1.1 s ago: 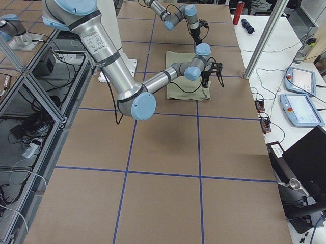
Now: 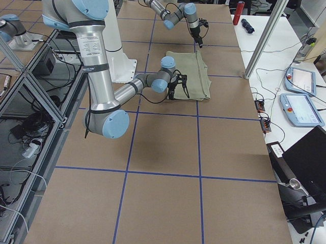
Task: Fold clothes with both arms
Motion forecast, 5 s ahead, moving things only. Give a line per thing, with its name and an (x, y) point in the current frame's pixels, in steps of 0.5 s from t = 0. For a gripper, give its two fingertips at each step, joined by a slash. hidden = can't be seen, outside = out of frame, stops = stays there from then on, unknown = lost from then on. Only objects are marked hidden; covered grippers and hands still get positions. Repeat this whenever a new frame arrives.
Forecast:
olive green shirt: (188, 76) (188, 76) (186, 77) (179, 81) (173, 85) (162, 89) (152, 93) stops
robot's left gripper: (197, 43)/(201, 48) (197, 43)/(201, 48) (197, 43)/(201, 48) (197, 43)/(201, 48) (197, 43)/(201, 48) (197, 42)/(201, 47) (197, 42)/(201, 46) (183, 47)/(186, 51) (161, 59)/(165, 62) (155, 64)/(159, 67) (155, 65)/(160, 68)
robot's right gripper: (174, 89)/(172, 99) (172, 91)/(171, 101) (172, 96)/(171, 97) (168, 94)/(168, 94) (149, 98)/(149, 99) (124, 100)/(124, 100) (115, 96)/(115, 101) (137, 82)/(135, 93) (152, 75)/(150, 87) stops

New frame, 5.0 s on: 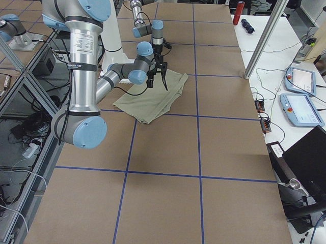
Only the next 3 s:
olive green shirt: (152, 93) (155, 91) (158, 88) (163, 85) (178, 77) (185, 76) (191, 75)
robot's left gripper: (155, 65)/(160, 68) (157, 67)/(158, 68) (160, 66)/(161, 66) (175, 61)/(175, 61) (193, 58)/(193, 58) (205, 58)/(205, 58) (213, 61)/(213, 61)

